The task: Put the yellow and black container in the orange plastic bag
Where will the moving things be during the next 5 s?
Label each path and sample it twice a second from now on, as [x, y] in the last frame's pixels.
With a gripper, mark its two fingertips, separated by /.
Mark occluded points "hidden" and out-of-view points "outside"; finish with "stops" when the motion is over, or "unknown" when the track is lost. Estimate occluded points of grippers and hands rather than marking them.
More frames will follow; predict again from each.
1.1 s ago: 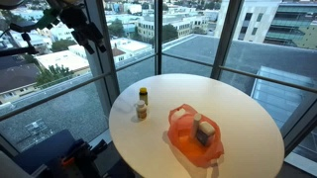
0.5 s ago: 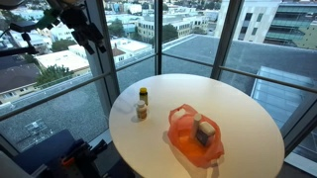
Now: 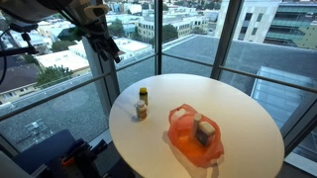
yellow and black bottle: [144, 96] [144, 96] [144, 96] [144, 96] [144, 96] [144, 96] [144, 95] [145, 91] [148, 89] [154, 88] [160, 94]
gripper: [118, 63]/[107, 61] [133, 70]/[121, 66] [136, 73]/[124, 67] [137, 76]/[125, 71] [142, 79]/[131, 74] [145, 87]/[135, 82] [147, 91]/[139, 87] [146, 91]/[142, 88] [150, 82]/[145, 80] [157, 80]/[152, 77] [162, 89]/[157, 84]

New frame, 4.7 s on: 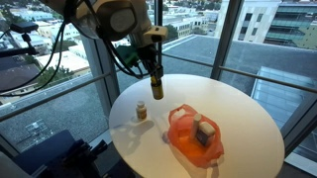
yellow and black bottle: [157, 88] [163, 99] [167, 107] [171, 114] [173, 115] [182, 121] [187, 126] [185, 127] [184, 128] [184, 130] [185, 131]
gripper: [159, 83]/[154, 79] [165, 96]/[160, 89] [172, 111]/[169, 102] [172, 112]/[169, 103] [175, 112]/[171, 104] [185, 117]/[181, 109] [191, 124]/[186, 116] [188, 123]/[184, 116] [186, 125]/[182, 118] [189, 129]/[184, 118] [192, 131]/[184, 115]

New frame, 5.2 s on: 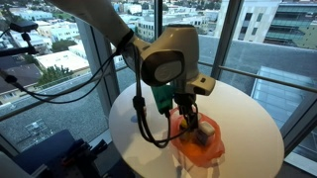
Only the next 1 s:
gripper: [190, 131]/[182, 115] [180, 125]/[172, 109] [171, 100]/[158, 89]

